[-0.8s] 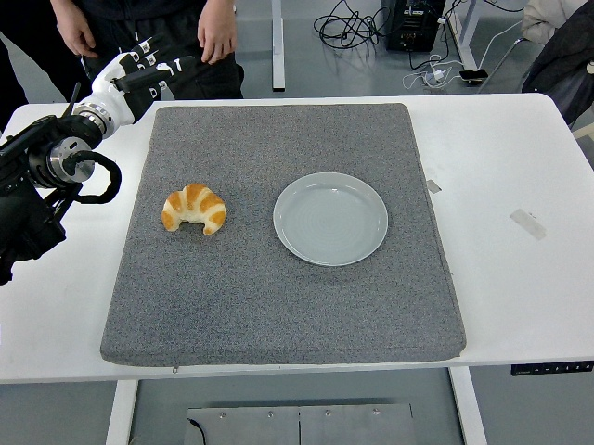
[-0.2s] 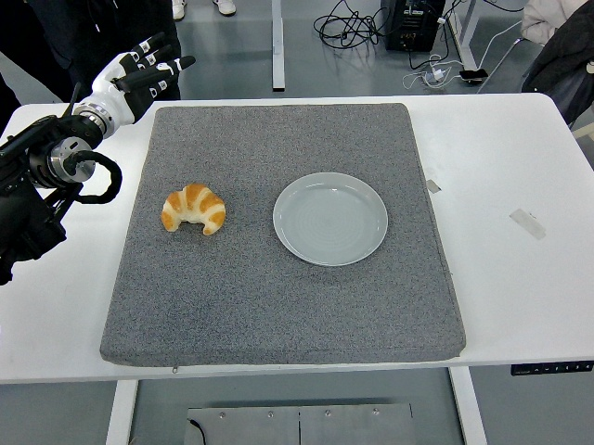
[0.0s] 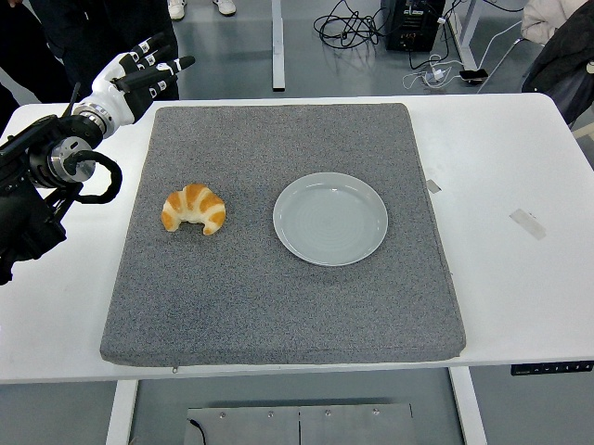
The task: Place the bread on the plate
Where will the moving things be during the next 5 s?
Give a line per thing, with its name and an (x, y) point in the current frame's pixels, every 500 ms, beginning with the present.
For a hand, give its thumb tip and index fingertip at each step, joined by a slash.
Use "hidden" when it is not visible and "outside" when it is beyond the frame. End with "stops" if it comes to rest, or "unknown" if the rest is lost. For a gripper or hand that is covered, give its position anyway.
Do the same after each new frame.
croissant: (194, 207) (194, 207) (194, 207) (194, 207) (194, 207) (194, 207) (194, 207) (195, 206) (198, 203) (204, 177) (194, 107)
white and black robot hand: (195, 59)/(163, 35) (194, 61)/(163, 35) (202, 104)/(182, 49) (197, 160)/(197, 90) (188, 207)/(205, 136) (186, 225)/(207, 157) (188, 232)/(209, 165) (192, 227)/(213, 165) (197, 220)/(214, 180) (203, 193)/(221, 158) (194, 124)/(212, 87)

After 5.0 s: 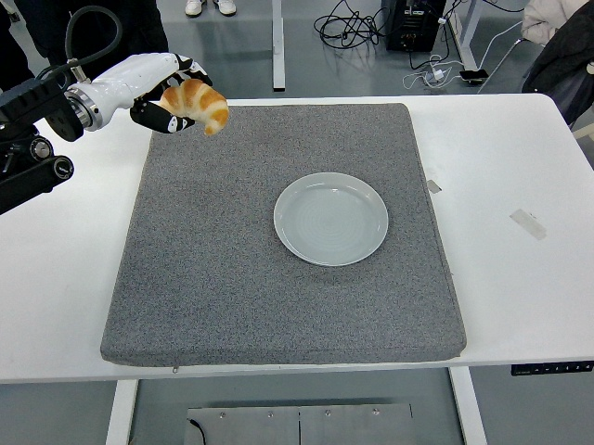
croissant: (194, 104) (241, 105) (315, 130) (348, 161) (332, 186) (318, 202) (316, 207) stops
white and black robot hand: (194, 121)/(212, 84) (239, 122)/(260, 86) (311, 145)/(336, 111) (342, 174)/(371, 144) (327, 198)/(355, 171) (314, 213)/(341, 188) (311, 219)/(338, 194) (310, 223)/(340, 190) (328, 215)/(368, 151) (333, 145)/(349, 70) (241, 58)/(217, 1)

